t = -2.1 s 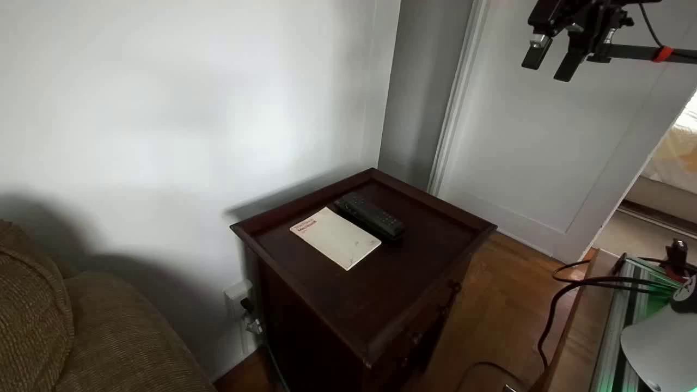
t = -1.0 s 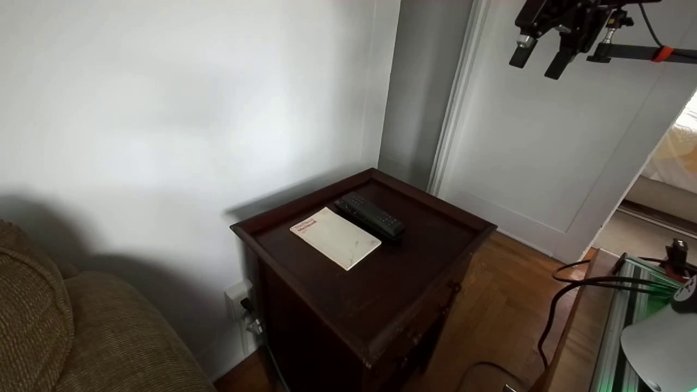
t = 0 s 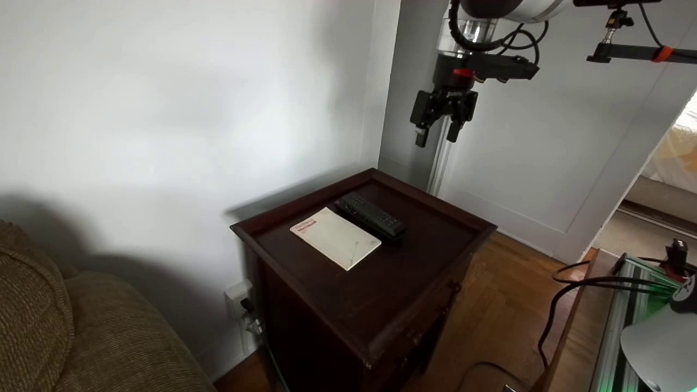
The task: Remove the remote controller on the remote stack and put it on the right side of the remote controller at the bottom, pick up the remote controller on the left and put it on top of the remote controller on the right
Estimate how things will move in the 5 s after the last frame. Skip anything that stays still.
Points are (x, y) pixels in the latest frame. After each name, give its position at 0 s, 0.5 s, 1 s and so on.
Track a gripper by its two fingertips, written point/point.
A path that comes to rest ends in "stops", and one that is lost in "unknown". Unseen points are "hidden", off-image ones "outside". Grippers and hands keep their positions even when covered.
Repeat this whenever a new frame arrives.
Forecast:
dark grey remote control: (374, 215) (374, 215) (374, 215) (374, 215) (374, 215) (374, 215) (374, 215) (374, 215) (374, 209) (376, 199) (391, 196)
gripper: (450, 141)/(422, 145) (438, 150)/(410, 156) (428, 150)/(403, 157) (403, 168)/(380, 177) (394, 191)/(373, 202) (391, 193)/(372, 204) (389, 202)/(369, 214) (382, 207)/(363, 219) (375, 211)/(364, 218) (373, 202)/(362, 208) (393, 195)/(383, 201)

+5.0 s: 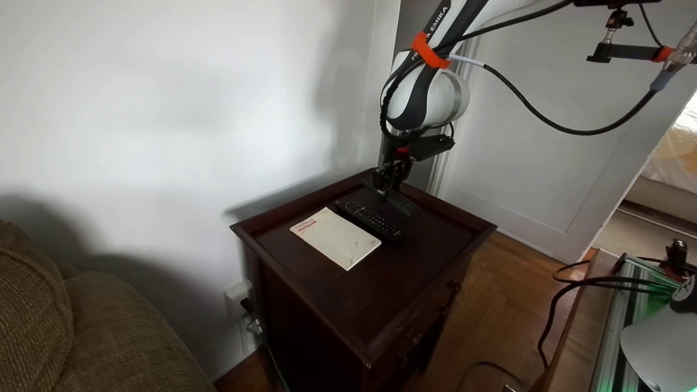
dark grey remote control: (391, 196) (399, 207) (400, 214) stops
long black remote control: (368, 221) (368, 221) (368, 221) (368, 221) (368, 221) (368, 221) (368, 221) (367, 220) (369, 208) (382, 202) (400, 204)
gripper: (393, 195)/(383, 201) (402, 207)/(392, 212) (401, 212)/(390, 217) (402, 194)/(383, 204) (380, 187)/(360, 196) (372, 203)/(351, 213) (372, 212)/(353, 222) (369, 218)/(358, 224) (368, 208)/(356, 215) (387, 199)/(375, 205) (406, 203)/(394, 209)

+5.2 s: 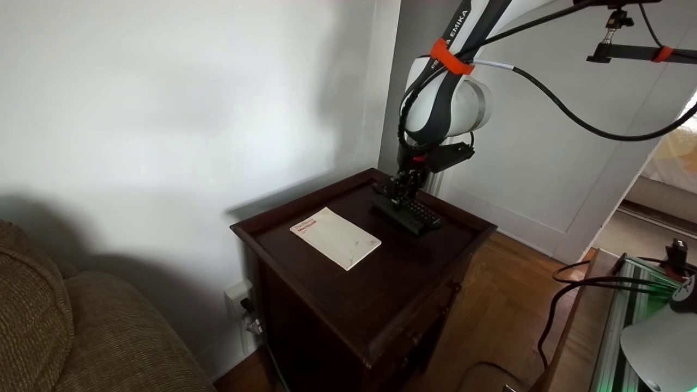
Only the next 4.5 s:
gripper: (408, 203)/(396, 209) (409, 200)/(398, 206) (404, 203)/(393, 209) (405, 204)/(394, 210) (402, 204)/(391, 211) (399, 204)/(388, 210) (400, 203)/(385, 211) (402, 198)/(383, 208) (398, 174)/(378, 183) (397, 155)/(377, 165)

